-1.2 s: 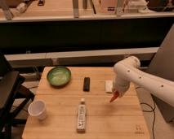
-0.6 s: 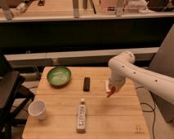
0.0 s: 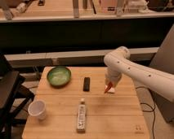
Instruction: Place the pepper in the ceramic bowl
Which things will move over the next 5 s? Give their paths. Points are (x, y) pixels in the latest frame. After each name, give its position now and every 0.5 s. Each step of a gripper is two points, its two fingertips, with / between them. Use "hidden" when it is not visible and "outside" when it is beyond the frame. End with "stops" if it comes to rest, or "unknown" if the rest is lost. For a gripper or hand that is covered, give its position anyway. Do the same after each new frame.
red pepper: (109, 87) (105, 85) (101, 82) (98, 81) (95, 81) (92, 80) (88, 79) (84, 79) (78, 79) (73, 78) (72, 76)
robot's right gripper: (111, 86)/(109, 86) (107, 84)/(105, 83) (104, 81)/(102, 81) (101, 81)/(99, 80) (98, 80)/(96, 79) (94, 79)/(93, 78) (91, 79)/(89, 78) (84, 78)/(83, 78) (81, 77)/(79, 77) (76, 76)/(75, 76) (75, 76)/(73, 76)

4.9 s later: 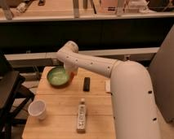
red pepper: (72, 77) (71, 76) (69, 75) (68, 75) (68, 76) (68, 76) (72, 79) (78, 83) (80, 85) stops
robot's right gripper: (75, 76)/(73, 76) (74, 75)/(72, 75) (73, 74)/(71, 74) (71, 73)/(70, 73) (73, 74)/(68, 74) (76, 74)/(63, 74) (77, 74)/(61, 74) (78, 74)/(62, 74) (80, 75)/(64, 75) (83, 76)/(67, 76) (87, 78)/(71, 77)

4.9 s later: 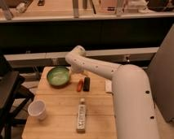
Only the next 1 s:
robot's right gripper: (87, 77)/(71, 77) (90, 80)/(75, 79) (92, 83)/(77, 81)

